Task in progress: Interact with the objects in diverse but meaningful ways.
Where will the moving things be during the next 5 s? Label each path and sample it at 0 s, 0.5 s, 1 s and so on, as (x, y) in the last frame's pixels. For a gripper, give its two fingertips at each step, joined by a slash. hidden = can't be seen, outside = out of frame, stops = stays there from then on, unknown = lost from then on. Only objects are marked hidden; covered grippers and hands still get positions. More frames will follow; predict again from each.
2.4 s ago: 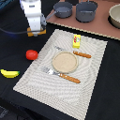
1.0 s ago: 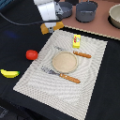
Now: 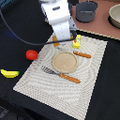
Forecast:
toy bread loaf: (64, 40) (64, 47) (65, 54) (65, 60) stops
gripper: (63, 41)/(61, 34) (65, 54)/(64, 47) (64, 58)/(63, 50) (64, 61)/(64, 53) (63, 64)/(64, 55) (63, 61)/(63, 47) (54, 50)/(55, 36) (42, 42)/(44, 29) (34, 40)/(37, 28) (35, 48)/(38, 36) (32, 55)/(36, 42)

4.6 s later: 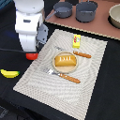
red toy tomato: (32, 55) (32, 55) (32, 55) (32, 56) (34, 56) (38, 55) (47, 43) (57, 26) (65, 9) (68, 1) (67, 0)
gripper: (34, 49)/(38, 37) (32, 56)/(36, 43) (28, 61)/(33, 48) (25, 64)/(30, 51) (28, 61)/(31, 53) (31, 59)/(34, 52) (39, 47)/(43, 41) (50, 31)/(53, 25) (60, 12)/(61, 7) (66, 2)/outside (64, 2)/outside

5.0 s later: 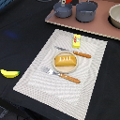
red toy tomato: (67, 0) (63, 0) (62, 1) (61, 5) (60, 8) stops
gripper: (64, 2)/outside outside (61, 1)/outside (61, 3)/outside (62, 4)/outside (60, 4)/outside (57, 8)/(54, 1) (51, 19)/(48, 10) (41, 32)/(38, 21) (29, 47)/(28, 35) (16, 62)/(20, 48)

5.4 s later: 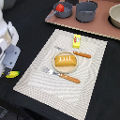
yellow toy banana: (10, 74) (10, 74) (10, 74) (10, 74) (10, 76) (14, 73) (18, 70) (30, 73) (42, 78) (50, 86) (53, 89)
gripper: (7, 70)/(14, 55) (3, 76)/(11, 60) (3, 78)/(11, 63) (2, 80)/(10, 66) (3, 77)/(6, 73) (1, 75)/(4, 71) (9, 69)/(13, 65) (23, 72)/(27, 68) (35, 78)/(38, 74) (42, 86)/(45, 82) (45, 88)/(48, 85)

